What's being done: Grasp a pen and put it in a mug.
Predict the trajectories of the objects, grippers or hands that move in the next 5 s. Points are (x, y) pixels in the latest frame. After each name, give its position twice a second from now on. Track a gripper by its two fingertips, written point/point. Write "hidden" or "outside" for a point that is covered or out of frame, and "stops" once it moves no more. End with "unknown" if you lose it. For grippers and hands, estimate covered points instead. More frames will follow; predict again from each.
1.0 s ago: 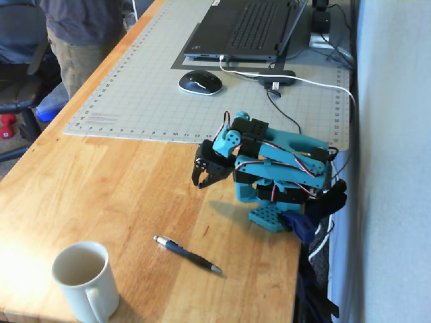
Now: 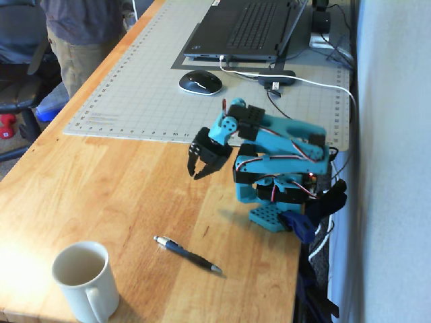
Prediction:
blue and black pen: (188, 254) (188, 254) (188, 254) (188, 254) (188, 255) (186, 256) (175, 256) (154, 250) (108, 212) (86, 172) (80, 214)
gripper: (193, 179)/(193, 179) (171, 194)/(164, 182) (170, 230)/(179, 208) (169, 258)/(179, 235) (166, 265)/(175, 243) (163, 263)/(168, 252) (163, 262)/(166, 256) (144, 254)/(147, 249) (87, 211)/(88, 208) (74, 152)/(72, 146) (75, 207)/(71, 200)

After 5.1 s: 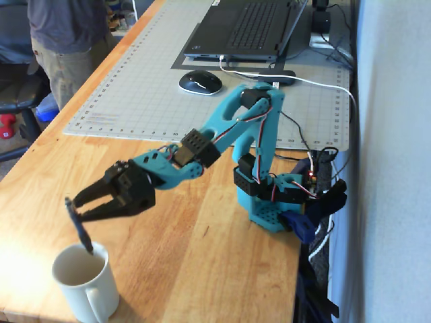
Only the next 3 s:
blue and black pen: (79, 226) (77, 245) (86, 289) stops
gripper: (72, 218)/(68, 211) (70, 246)/(66, 239) (73, 234)/(66, 222) (118, 206)/(109, 195) (179, 189)/(168, 183) (191, 197)/(187, 195) (195, 200)/(194, 199)

